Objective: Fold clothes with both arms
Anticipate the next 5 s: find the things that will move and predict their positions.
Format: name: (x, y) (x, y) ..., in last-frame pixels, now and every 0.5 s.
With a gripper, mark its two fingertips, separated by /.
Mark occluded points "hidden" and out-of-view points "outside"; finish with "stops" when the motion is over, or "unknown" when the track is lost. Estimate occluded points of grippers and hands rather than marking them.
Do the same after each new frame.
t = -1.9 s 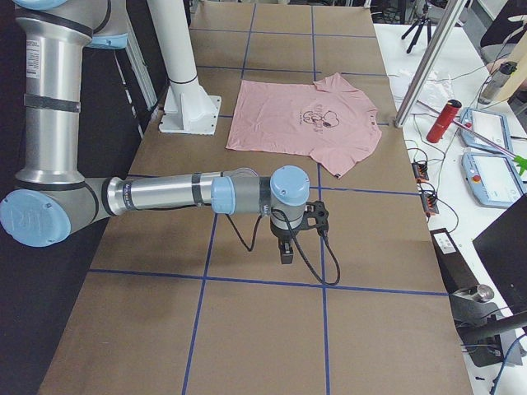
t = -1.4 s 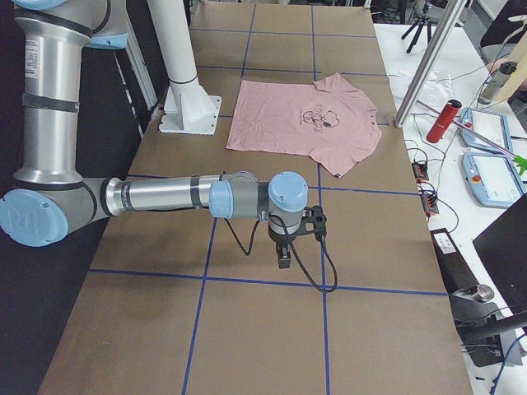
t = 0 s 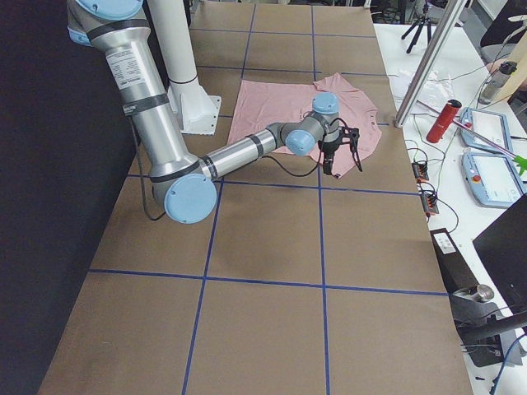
robot's left gripper: outside outside outside outside outside outside outside outside outside (309, 11)/(306, 15) (322, 37)/(323, 43)
robot's right gripper: (331, 158)/(328, 176) (339, 160)/(336, 174) (340, 166)/(338, 178) (342, 169)/(339, 180) (340, 172)/(338, 181) (340, 174)/(339, 175) (344, 154)/(344, 154) (345, 140)/(345, 141) (345, 128)/(344, 138) (336, 126)/(334, 144) (320, 134)/(317, 154)

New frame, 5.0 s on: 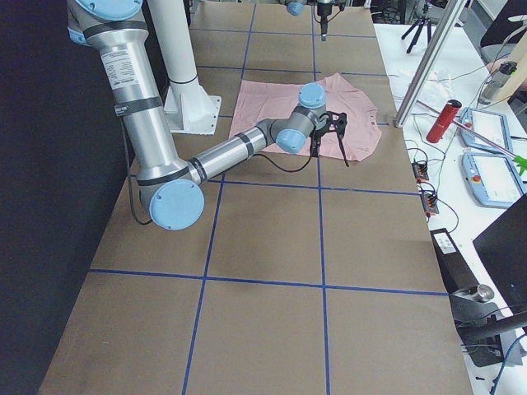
robot's left gripper: (323, 40)/(323, 45) (328, 65)/(330, 72) (332, 72)/(334, 77) (335, 74)/(336, 78) (335, 76)/(336, 78) (338, 77)/(338, 77) (340, 86)/(340, 86) (342, 94)/(342, 94) (340, 95)/(341, 97) (335, 88)/(340, 92) (317, 76)/(321, 78)
robot's right gripper: (319, 134)/(316, 155) (306, 141)/(302, 163) (302, 143)/(298, 165) (302, 144)/(298, 165) (302, 144)/(298, 165) (302, 143)/(298, 165) (303, 143)/(298, 164) (303, 143)/(299, 165) (303, 142)/(299, 163) (298, 137)/(295, 157) (275, 130)/(268, 146)

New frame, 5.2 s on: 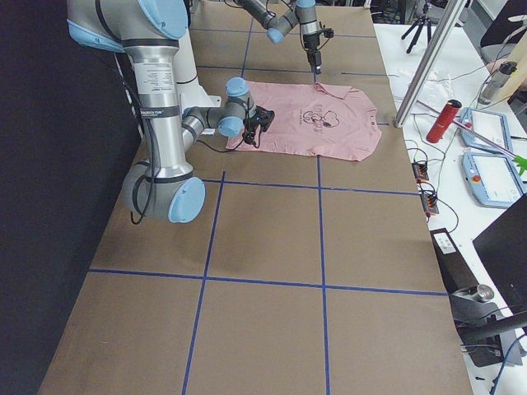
robot's left gripper: (314, 74)/(318, 76) (312, 72)/(316, 74) (312, 72)/(316, 74) (312, 73)/(316, 75) (312, 72)/(316, 74) (295, 67)/(299, 70) (264, 76)/(268, 81) (250, 79)/(253, 85) (245, 80)/(248, 86) (244, 82)/(246, 84) (244, 82)/(244, 82)
robot's right gripper: (264, 129)/(255, 144) (238, 133)/(228, 145) (232, 139)/(222, 150) (231, 143)/(223, 151) (229, 147)/(229, 147) (233, 143)/(232, 143) (231, 141)/(231, 141) stops

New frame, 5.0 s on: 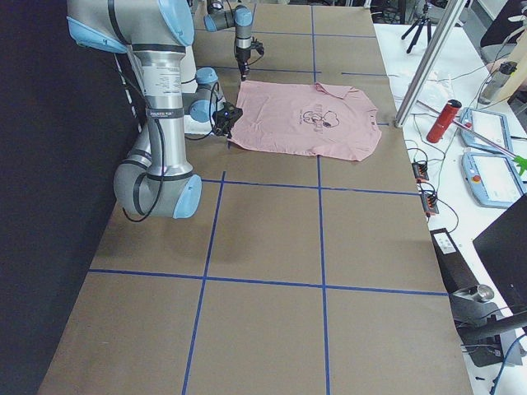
pink T-shirt: (306, 120) (296, 119) (299, 120) (310, 121) (321, 123) (324, 123) stops
robot's left gripper: (243, 82)/(244, 82) (233, 74)/(233, 74) (246, 75)/(246, 75) (290, 70)/(290, 70) (313, 60)/(313, 60) (330, 69)/(330, 69) (339, 77)/(339, 77) (338, 82)/(338, 82) (339, 82)/(339, 82) (338, 74)/(343, 77) (330, 65)/(336, 68)
robot's right gripper: (230, 138)/(230, 138) (220, 137)/(220, 137) (236, 130)/(236, 131) (283, 129)/(283, 129) (316, 131)/(316, 131) (338, 135)/(338, 136) (348, 146)/(347, 146) (350, 148)/(350, 148) (350, 148)/(349, 151) (350, 140)/(345, 151) (321, 135)/(316, 151)

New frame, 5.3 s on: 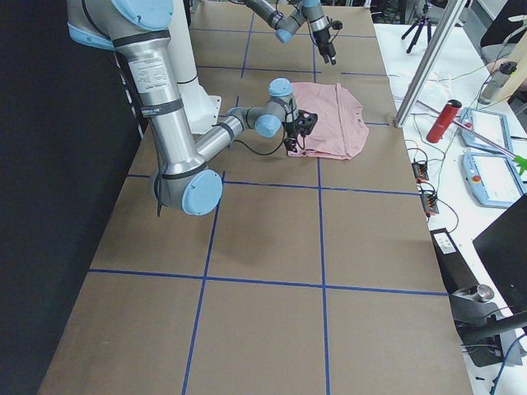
pink T-shirt: (326, 121) (326, 121) (326, 121) (326, 121) (322, 122) (299, 128) (277, 134) (259, 138) stops
robot's left gripper: (328, 65)/(334, 67) (327, 66)/(333, 67) (327, 66)/(333, 67) (326, 66)/(333, 67) (326, 66)/(333, 67) (327, 64)/(333, 65) (323, 62)/(329, 61) (298, 67)/(305, 66) (271, 78)/(277, 82) (265, 90)/(269, 95) (266, 95)/(270, 100)
robot's right gripper: (304, 137)/(296, 152) (295, 145)/(289, 154) (292, 147)/(286, 155) (291, 149)/(287, 155) (289, 151)/(289, 151) (267, 140)/(267, 140) (215, 129)/(215, 129) (204, 119)/(198, 127) (235, 97)/(224, 113) (250, 103)/(239, 119) (252, 105)/(241, 121)

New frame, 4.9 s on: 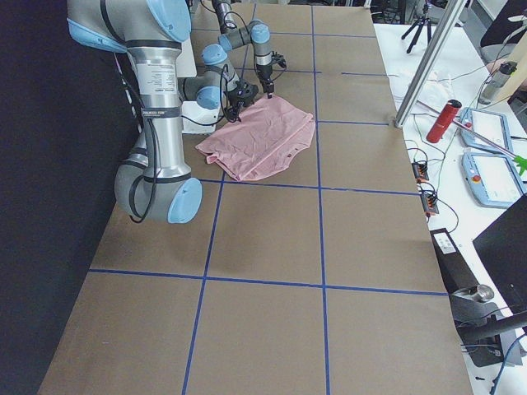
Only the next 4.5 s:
pink T-shirt: (259, 138) (259, 138) (260, 137) (275, 129) (295, 120) (297, 119) stops
robot's left gripper: (266, 94)/(270, 99) (267, 96)/(269, 99) (270, 95)/(270, 95) (298, 85)/(299, 85) (341, 85)/(341, 85) (337, 75)/(340, 77) (324, 65)/(328, 68) (322, 66)/(326, 69) stops
robot's right gripper: (252, 105)/(241, 121) (252, 105)/(241, 121) (253, 105)/(241, 121) (254, 105)/(242, 121) (256, 106)/(244, 122) (260, 107)/(248, 122) (259, 113)/(248, 126) (255, 124)/(246, 134) (252, 129)/(246, 136) (252, 130)/(247, 135)

